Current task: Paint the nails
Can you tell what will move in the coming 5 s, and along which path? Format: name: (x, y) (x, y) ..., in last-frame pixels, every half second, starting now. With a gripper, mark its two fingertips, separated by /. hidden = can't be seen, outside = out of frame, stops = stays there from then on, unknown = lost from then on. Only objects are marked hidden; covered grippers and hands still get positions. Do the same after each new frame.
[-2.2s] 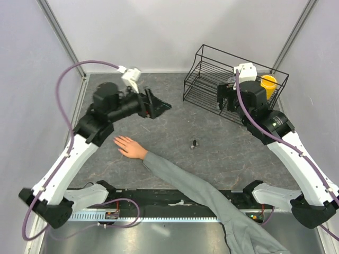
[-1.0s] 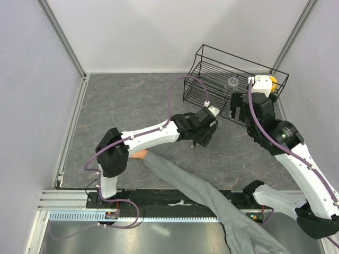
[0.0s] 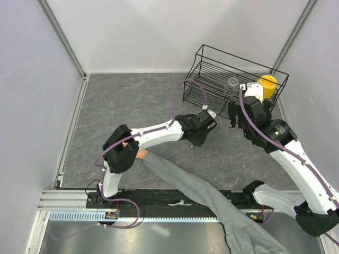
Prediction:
nail polish bottle with black cap: (194, 144) (194, 144) (194, 144) hidden hidden (165, 143) (163, 152) (164, 154) (164, 155) (165, 152) (168, 144)
robot's left gripper: (193, 139)/(200, 143) (192, 142)/(198, 145) (192, 142)/(197, 145) (194, 144)/(196, 145) (187, 144)/(187, 144) (160, 143)/(160, 144) (160, 150)/(160, 150) (162, 152)/(162, 152) (161, 154)/(161, 154) (151, 141)/(158, 147) (161, 131)/(167, 140)
robot's right gripper: (237, 117)/(260, 116) (237, 116)/(260, 115) (235, 117)/(257, 115) (234, 117)/(257, 116) (219, 119)/(239, 116) (173, 147)/(182, 133) (167, 156)/(169, 144) (163, 160)/(163, 151) (160, 160)/(160, 158) (161, 157)/(162, 154) (167, 148)/(167, 145)

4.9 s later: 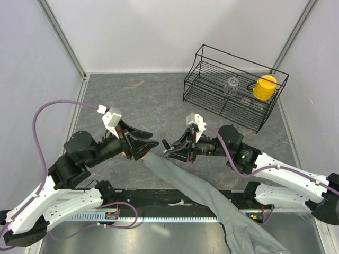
nail polish bottle with black cap: (167, 148) (172, 134) (173, 134) (174, 135) (170, 120) (172, 125) (175, 133) (174, 134) (172, 121) (173, 120) (181, 121)
robot's left gripper: (154, 134)/(159, 141) (164, 126)/(170, 135) (166, 121)/(172, 130) (177, 129)/(178, 130) (173, 112)/(173, 112) (161, 110)/(172, 114) (173, 116)/(175, 124) (175, 123)/(175, 130) (176, 108)/(176, 108) (170, 111)/(177, 113) (169, 112)/(174, 120)
robot's right gripper: (164, 153)/(165, 150) (169, 140)/(169, 138) (170, 141)/(170, 139) (171, 142)/(170, 140) (164, 122)/(167, 120) (168, 128)/(170, 126) (172, 140)/(172, 138) (170, 140)/(170, 137) (165, 122)/(167, 119) (170, 125)/(173, 122) (178, 129)/(179, 126)

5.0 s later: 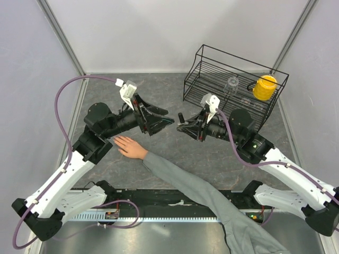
nail polish bottle with black cap: (182, 121) (178, 131) (175, 131) (174, 118) (178, 122) (179, 127) (176, 127) (172, 113) (175, 118) (179, 122) (179, 128)
robot's left gripper: (168, 111)/(173, 119) (174, 119)/(174, 127) (177, 123)/(177, 123) (177, 108)/(177, 108) (164, 109)/(175, 117) (174, 117)/(174, 127) (177, 123)/(177, 127) (175, 110)/(175, 110) (165, 113)/(176, 118) (175, 117)/(178, 124) (181, 120)/(181, 124)
robot's right gripper: (178, 127)/(180, 124) (175, 138)/(174, 136) (172, 136)/(172, 133) (170, 119)/(173, 117) (177, 122)/(178, 119) (176, 136)/(175, 133) (173, 135)/(172, 133) (166, 120)/(168, 118) (170, 126)/(172, 124) (175, 131)/(176, 128) (175, 135)/(174, 132)

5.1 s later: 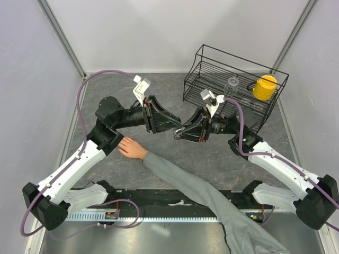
nail polish bottle with black cap: (179, 129) (176, 119) (177, 120) (178, 124) (176, 126) (175, 125) (176, 127) (175, 132) (174, 136) (174, 131) (175, 122)
robot's left gripper: (181, 121)/(181, 124) (177, 112)/(177, 112) (170, 111)/(178, 115) (171, 115)/(174, 121) (177, 120)/(177, 122) (175, 114)/(175, 114) (170, 114)/(181, 118) (164, 111)/(170, 117) (172, 126)/(173, 133) (176, 125)/(176, 128) (183, 109)/(183, 109)
robot's right gripper: (175, 135)/(174, 132) (169, 122)/(172, 120) (171, 129)/(173, 126) (174, 133)/(175, 130) (172, 135)/(172, 132) (168, 126)/(170, 124) (171, 128)/(173, 126) (173, 141)/(173, 138) (172, 142)/(172, 139) (170, 139)/(170, 136) (172, 121)/(175, 119)

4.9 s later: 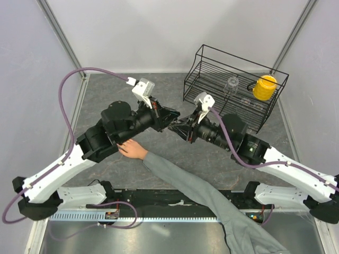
nail polish bottle with black cap: (174, 122) (178, 123) (180, 126) (178, 129) (177, 121) (184, 121) (189, 115) (186, 122) (184, 122) (182, 125) (181, 126)
robot's left gripper: (180, 113)/(180, 113) (176, 113)/(190, 117) (168, 112)/(175, 119) (182, 120)/(183, 122) (183, 108)/(183, 108) (177, 111)/(190, 115) (178, 113)/(181, 119) (183, 116)/(184, 120) (182, 114)/(183, 117) stops
robot's right gripper: (169, 126)/(171, 123) (174, 128)/(176, 126) (176, 133)/(176, 131) (175, 138)/(175, 135) (171, 124)/(174, 122) (177, 126)/(179, 124) (181, 124)/(182, 121) (181, 132)/(181, 129) (180, 131)/(180, 128) (179, 132)/(179, 129) (177, 132)/(177, 130)

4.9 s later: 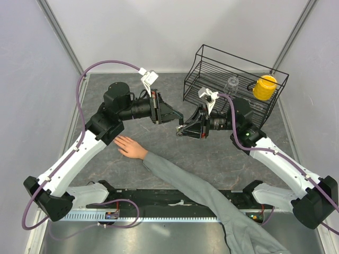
nail polish bottle with black cap: (181, 125) (180, 126) (178, 129) (176, 131) (176, 132) (176, 132) (176, 132) (175, 130) (174, 129) (174, 126) (175, 125)
robot's left gripper: (182, 114)/(183, 115) (180, 115)/(182, 117) (178, 112)/(183, 116) (175, 118)/(180, 122) (175, 121)/(178, 124) (176, 123)/(177, 125) (176, 124)/(176, 124) (174, 122)/(175, 122) (174, 119)/(174, 119) (172, 118)/(172, 118) (172, 116)/(173, 116)
robot's right gripper: (177, 132)/(177, 130) (177, 132)/(177, 130) (174, 135)/(175, 132) (174, 138)/(174, 136) (174, 139)/(174, 136) (173, 139)/(173, 137) (173, 139)/(173, 136) (172, 137)/(173, 134) (172, 133)/(173, 131) (171, 131)/(172, 128) (172, 129)/(173, 126)

